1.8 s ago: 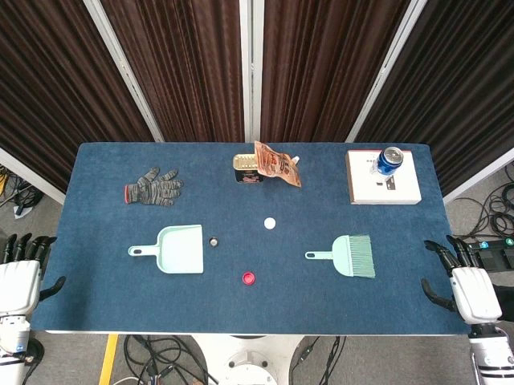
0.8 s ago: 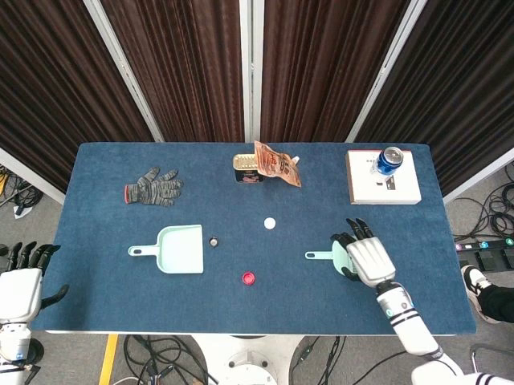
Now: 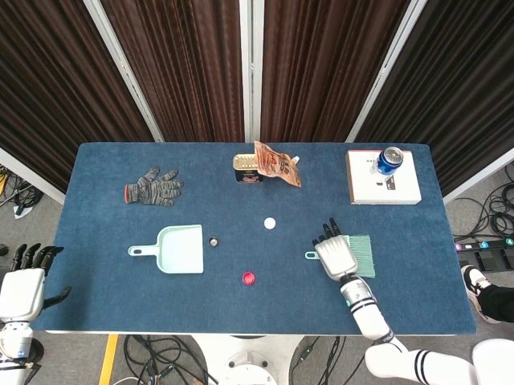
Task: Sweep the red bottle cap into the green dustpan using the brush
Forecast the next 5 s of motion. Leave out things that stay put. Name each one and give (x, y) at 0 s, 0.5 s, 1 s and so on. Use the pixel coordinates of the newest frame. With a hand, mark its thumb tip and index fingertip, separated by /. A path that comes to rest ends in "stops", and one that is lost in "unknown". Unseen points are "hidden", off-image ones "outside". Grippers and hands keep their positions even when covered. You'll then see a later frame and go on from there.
green hand brush: (347, 256) (347, 256) (344, 252) (349, 235) (352, 222) (350, 225) (342, 226) (314, 227) (279, 229) (260, 242) (253, 259)
green dustpan: (173, 249) (173, 249) (173, 249) (173, 249) (173, 249) (173, 249) (173, 249) (176, 247) (187, 243) (199, 246) (207, 253)
left robot hand: (70, 287)/(63, 248) (69, 287)/(63, 249) (81, 274)/(79, 234) (115, 266)/(119, 231) (142, 262)/(151, 230) (144, 264)/(150, 236) (144, 261)/(152, 235) (147, 256)/(156, 230) (158, 251)/(168, 224) (171, 251)/(182, 224) (179, 256)/(192, 230)
right robot hand: (321, 261)/(313, 241) (321, 261)/(312, 242) (324, 256)/(313, 236) (331, 238)/(323, 216) (337, 225)/(330, 201) (336, 227)/(329, 204) (328, 228)/(320, 205) (299, 229)/(290, 208) (265, 232)/(256, 213) (247, 247)/(236, 230) (241, 266)/(228, 250)

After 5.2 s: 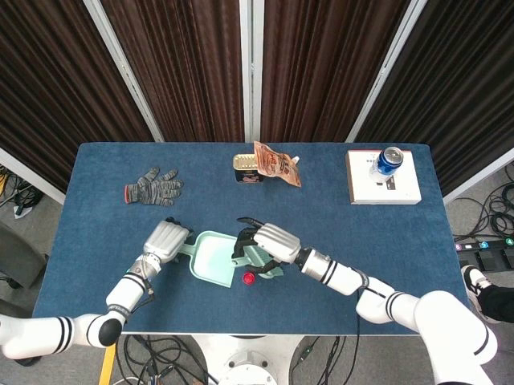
green hand brush: (259, 261) (269, 263) (251, 263) (244, 266) (235, 265) (245, 257) (248, 265) (228, 262) (257, 251) (309, 250) (323, 249)
green dustpan: (207, 257) (209, 257) (214, 257) (223, 258) (229, 261) stops
small black cap: (235, 257) (237, 258) hidden hidden hidden hidden hidden hidden (236, 268) stops
left robot hand: (178, 260)/(193, 233) (179, 261)/(193, 234) (185, 262)/(198, 236) (193, 262)/(206, 237) (200, 264)/(214, 237) (197, 264)/(210, 237) (198, 265)/(212, 238) (202, 262)/(216, 237) (200, 262)/(214, 233) (179, 243)/(188, 207) (126, 238)/(126, 198)
right robot hand: (247, 268)/(235, 252) (257, 268)/(247, 251) (239, 266)/(231, 250) (232, 269)/(226, 253) (224, 268)/(218, 252) (234, 261)/(227, 245) (235, 267)/(230, 253) (218, 266)/(212, 250) (245, 254)/(239, 239) (302, 258)/(290, 240) (343, 252)/(328, 217)

